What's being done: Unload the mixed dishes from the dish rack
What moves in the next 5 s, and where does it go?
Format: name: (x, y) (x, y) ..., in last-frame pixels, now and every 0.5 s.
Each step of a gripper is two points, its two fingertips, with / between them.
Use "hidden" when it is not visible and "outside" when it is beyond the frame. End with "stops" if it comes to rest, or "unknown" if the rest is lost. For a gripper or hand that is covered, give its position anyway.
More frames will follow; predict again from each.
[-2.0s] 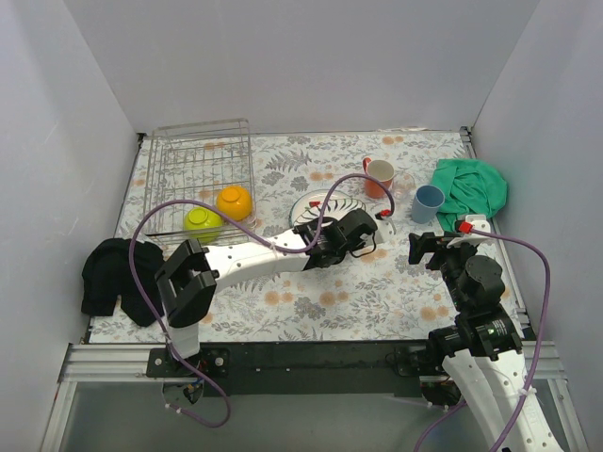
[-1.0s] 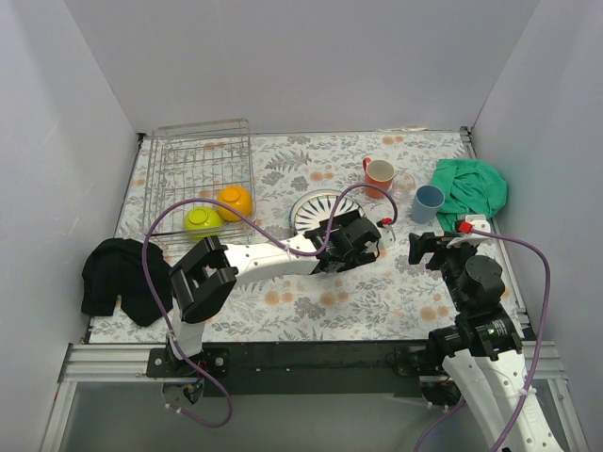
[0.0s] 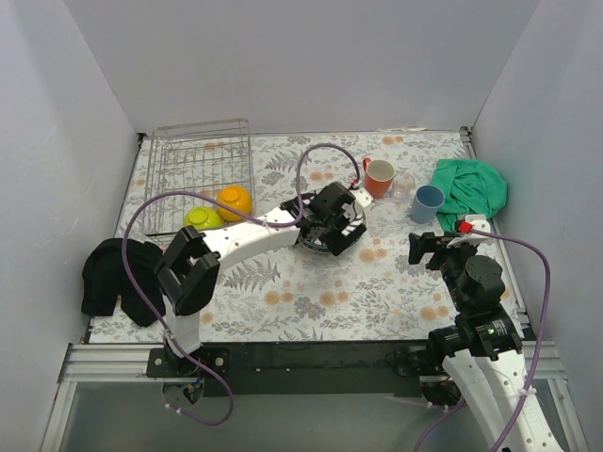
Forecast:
lime green bowl: (203, 224) (203, 224) (203, 224) (203, 224) (201, 219) (199, 213) (199, 209) (202, 210) (203, 208) stops
robot's left gripper: (318, 218)/(340, 243) (253, 188)/(286, 193) (204, 199)/(236, 191) (201, 206)/(234, 199) (193, 210)/(224, 202) (179, 204)/(208, 193) (182, 199)/(212, 189) (187, 201)/(219, 195) (192, 204)/(223, 209) (190, 203)/(219, 212) (194, 202)/(215, 209)
robot's right gripper: (411, 233)/(445, 231) (407, 235)/(439, 232) (402, 237)/(434, 233) stops

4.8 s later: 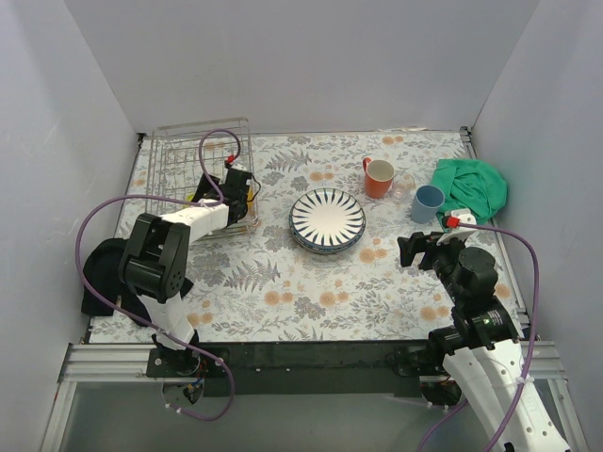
lime green bowl: (204, 205) (204, 205) (197, 195) (213, 193) (244, 195) (279, 199) (296, 202) (305, 207) (339, 219) (392, 236) (391, 241)
robot's left gripper: (192, 203)/(215, 211) (196, 200)/(216, 208) (188, 188)/(213, 191) (208, 181)/(233, 181) (240, 180)/(263, 177) (271, 195)/(289, 189) (283, 201)/(298, 195) (272, 201)/(297, 198) (242, 190)/(276, 193) (214, 194)/(252, 194) (212, 193)/(250, 193)
robot's right gripper: (399, 237)/(431, 232) (399, 236)/(431, 231) (394, 239)/(424, 232) (370, 239)/(394, 229) (345, 226)/(361, 220) (316, 212)/(327, 210) (302, 203)/(306, 203) (310, 205)/(310, 205) (366, 212)/(366, 212) (412, 242)/(413, 242) (408, 244)/(410, 245)

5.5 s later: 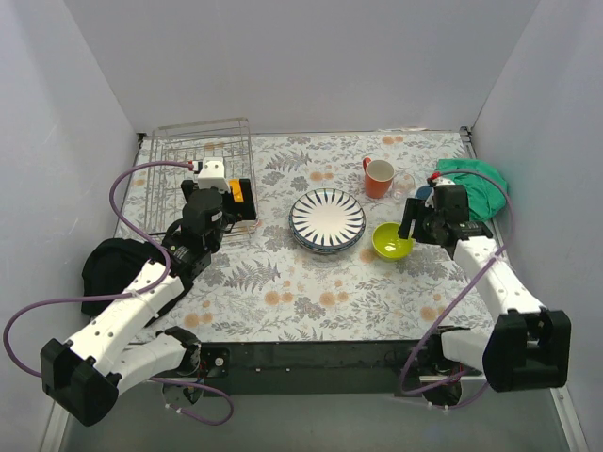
orange bowl: (236, 198) (236, 198) (236, 198) (236, 197) (236, 196) (236, 195) (236, 195) (233, 194) (234, 183) (244, 168) (287, 196)
robot's left gripper: (213, 193)/(250, 193) (214, 198)/(247, 191) (211, 207)/(230, 182) (215, 204)/(228, 178) (219, 213)/(232, 187) (221, 210)/(232, 185) (221, 208)/(230, 187) (217, 203)/(226, 186) (204, 189)/(219, 175) (225, 166)/(249, 166) (275, 190)/(296, 210)
robot's right gripper: (400, 231)/(425, 235) (408, 215)/(441, 217) (406, 221)/(439, 221) (403, 226)/(437, 222) (406, 226)/(442, 223) (405, 228)/(441, 224) (405, 228)/(440, 224) (405, 228)/(440, 224) (397, 230)/(430, 224) (384, 233)/(414, 222) (372, 238)/(398, 224)

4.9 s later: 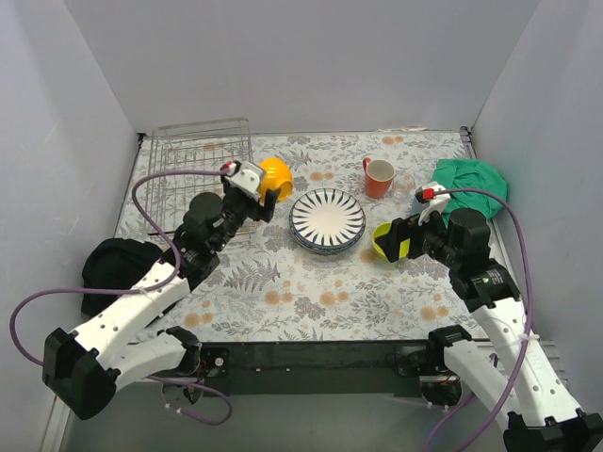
orange bowl: (274, 179) (320, 246) (330, 274) (334, 279) (339, 274) (358, 250) (381, 240) (392, 238) stops
robot's left gripper: (254, 172)/(279, 187) (314, 241)/(325, 268) (322, 263)/(326, 288) (328, 270)/(331, 296) (327, 273)/(330, 297) (301, 234)/(322, 268) (224, 185)/(260, 185) (217, 189)/(251, 184) stops
robot's right gripper: (376, 238)/(403, 225) (361, 242)/(381, 225) (345, 269)/(352, 245) (334, 290)/(333, 269) (333, 293)/(332, 292) (349, 261)/(350, 259) (379, 231)/(381, 230) (376, 237)/(383, 234) (371, 236)/(380, 233) (376, 238)/(377, 238) (367, 235)/(388, 230)

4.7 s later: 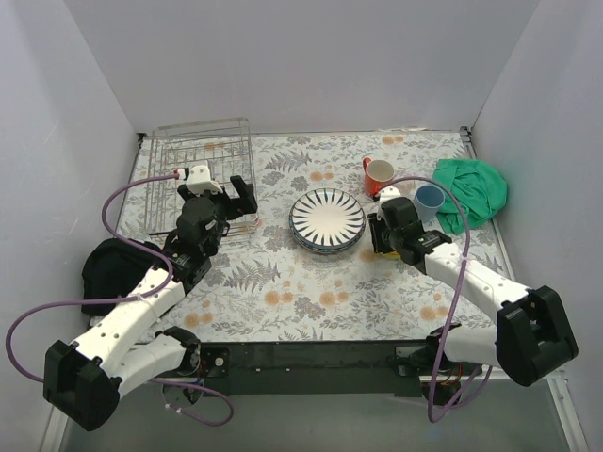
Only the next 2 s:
robot's left gripper: (216, 189)/(251, 183) (203, 182)/(236, 171) (136, 191)/(171, 173) (118, 236)/(153, 220) (138, 245)/(171, 232)
robot's right gripper: (372, 240)/(383, 237) (381, 188)/(412, 186) (457, 179)/(498, 188) (466, 221)/(510, 230) (462, 234)/(503, 244)

